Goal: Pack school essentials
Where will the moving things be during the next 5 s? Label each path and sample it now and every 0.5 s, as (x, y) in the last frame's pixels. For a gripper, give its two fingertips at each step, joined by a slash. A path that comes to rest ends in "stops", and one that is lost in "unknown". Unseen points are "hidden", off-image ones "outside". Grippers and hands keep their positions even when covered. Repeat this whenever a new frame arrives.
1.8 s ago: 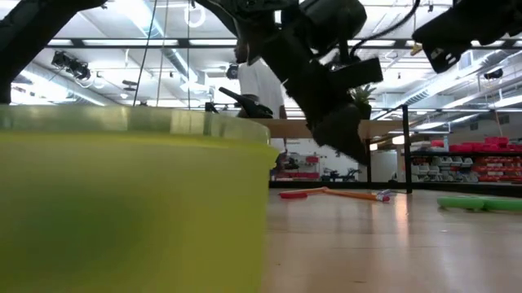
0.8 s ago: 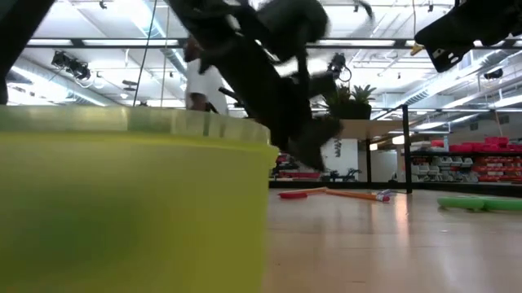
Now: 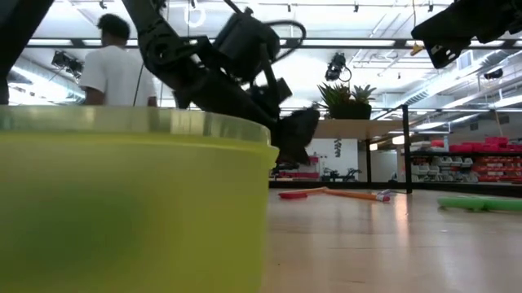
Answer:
orange pencil with pink eraser cap: (299, 192) (299, 192) (305, 192) (309, 192) (312, 182) (315, 166) (318, 150) (269, 107) (219, 64) (175, 24) (157, 14)
robot's left gripper: (294, 162)/(307, 161) (296, 179)/(311, 179) (297, 192)/(305, 193) (299, 196)/(301, 197) (301, 190)/(303, 190) (306, 175)/(308, 175) (301, 143)/(303, 143) (278, 96)/(280, 95) (210, 59)/(206, 56) (123, 10)/(114, 4) (134, 11)/(123, 10)
robot's right gripper: (414, 33)/(412, 36) (414, 34)/(412, 36) (414, 33)/(412, 36) (414, 33)/(412, 36) (415, 34)/(412, 36) (415, 33)/(413, 35) (416, 34)/(414, 36) (417, 30)/(415, 32) (411, 40)/(409, 42) (397, 50)/(397, 52) (388, 73)/(388, 74)

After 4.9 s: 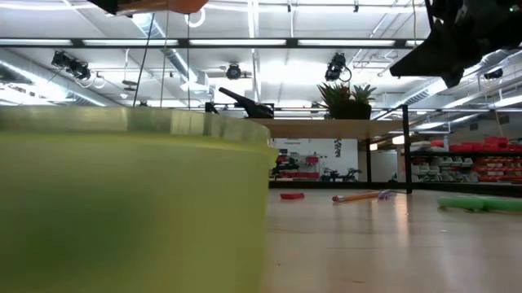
translucent yellow container: (130, 203) (130, 203) (130, 203) (130, 195) (131, 190) (131, 193) stops
orange pencil with pink eraser cap: (158, 4) (154, 52) (169, 136) (152, 175) (142, 192) (156, 225) (170, 258) (173, 265) stops
orange pencil with metal ferrule: (359, 197) (359, 197) (359, 197) (359, 197) (359, 197) (359, 197) (359, 197) (359, 197) (359, 197) (361, 197) (369, 197)
robot's left gripper: (130, 12)/(119, 9) (151, 41)/(141, 45) (191, 69)/(181, 76) (193, 78)/(182, 86) (188, 64)/(178, 73) (200, 57)/(169, 81) (264, 52)/(229, 67) (350, 140)/(349, 142) (343, 175)/(355, 177) (340, 199)/(354, 203) (341, 206)/(350, 209)
robot's right gripper: (389, 73)/(390, 74) (387, 70)/(387, 71) (386, 68)/(387, 70) (386, 68)/(387, 70) (386, 68)/(386, 70) (386, 68)/(386, 70) (386, 68)/(386, 70) (385, 67)/(386, 68) stops

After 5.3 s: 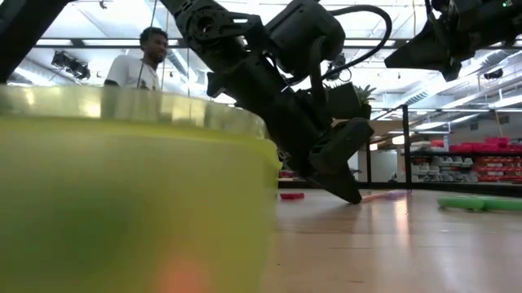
orange pencil with metal ferrule: (379, 196) (387, 184) (385, 167) (388, 197) (381, 195) (381, 195) (375, 195) (359, 195) (351, 195) stops
small red eraser: (293, 195) (293, 195) (293, 195) (293, 195) (293, 195) (293, 195) (291, 196) (286, 196) (280, 196) (275, 197) (274, 197)
purple pen: (396, 195) (466, 196) stops
green-handled scissors: (483, 203) (479, 203) (471, 202) stops
robot's left gripper: (342, 209)/(345, 210) (339, 210)/(339, 210) (329, 202)/(330, 202) (309, 182)/(309, 182) (336, 178)/(345, 182) (332, 197)/(339, 200) (321, 208)/(322, 209) (307, 196)/(307, 196) (304, 191)/(306, 192) (285, 197)/(288, 200) (291, 198)/(292, 199)

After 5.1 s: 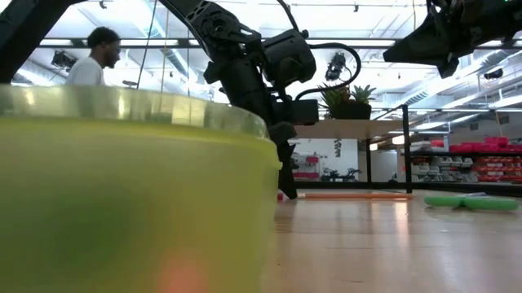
orange pencil with metal ferrule: (353, 196) (353, 190) (345, 180) (329, 165) (308, 137) (273, 197) (280, 201) (282, 200) (282, 200) (285, 200) (292, 198)
robot's left gripper: (291, 198)/(292, 199) (291, 194)/(292, 194) (284, 164)/(284, 164) (260, 131)/(260, 131) (242, 74)/(242, 74) (209, 20)/(208, 19) (230, 80)/(222, 78) (249, 153)/(243, 155) (254, 175)/(247, 179) (247, 190)/(239, 196) (234, 202)/(232, 203)

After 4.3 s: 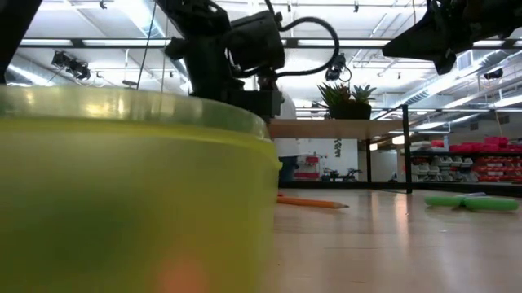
orange pencil with metal ferrule: (282, 200) (289, 199) (296, 197) (303, 198) (308, 199) (308, 199) (309, 199) (315, 199) (321, 199) stops
robot's left gripper: (250, 184)/(240, 191) (239, 199)/(234, 202) (231, 205)/(230, 205) (249, 185)/(249, 185) (244, 188)/(239, 190) (240, 200)/(236, 202) (235, 208)/(234, 208) (255, 183)/(255, 183) (293, 163)/(292, 164) (317, 172)/(317, 174) (311, 208)/(312, 212)

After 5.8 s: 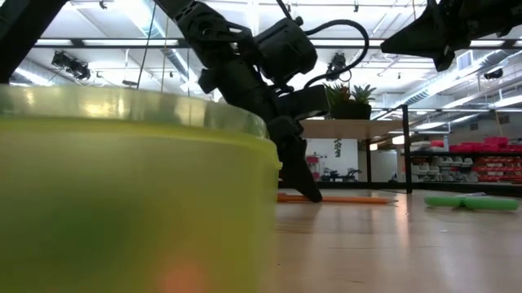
robot's left gripper: (305, 210)/(305, 211) (308, 193)/(308, 193) (314, 165)/(313, 167) (269, 151)/(268, 151) (217, 126)/(215, 125) (210, 105)/(209, 105) (209, 111)/(208, 110) (207, 106)/(207, 105) (197, 100)/(196, 100) (166, 90)/(165, 89) (149, 78)/(148, 77)
robot's right gripper: (380, 48)/(381, 49) (381, 48)/(381, 50) (383, 101)/(383, 102) (354, 141)/(357, 144) (319, 168)/(325, 171) (310, 116)/(314, 121) (316, 96)/(319, 102) (318, 93)/(321, 100) (338, 108)/(339, 115) (334, 146)/(336, 149) (309, 155)/(313, 159)

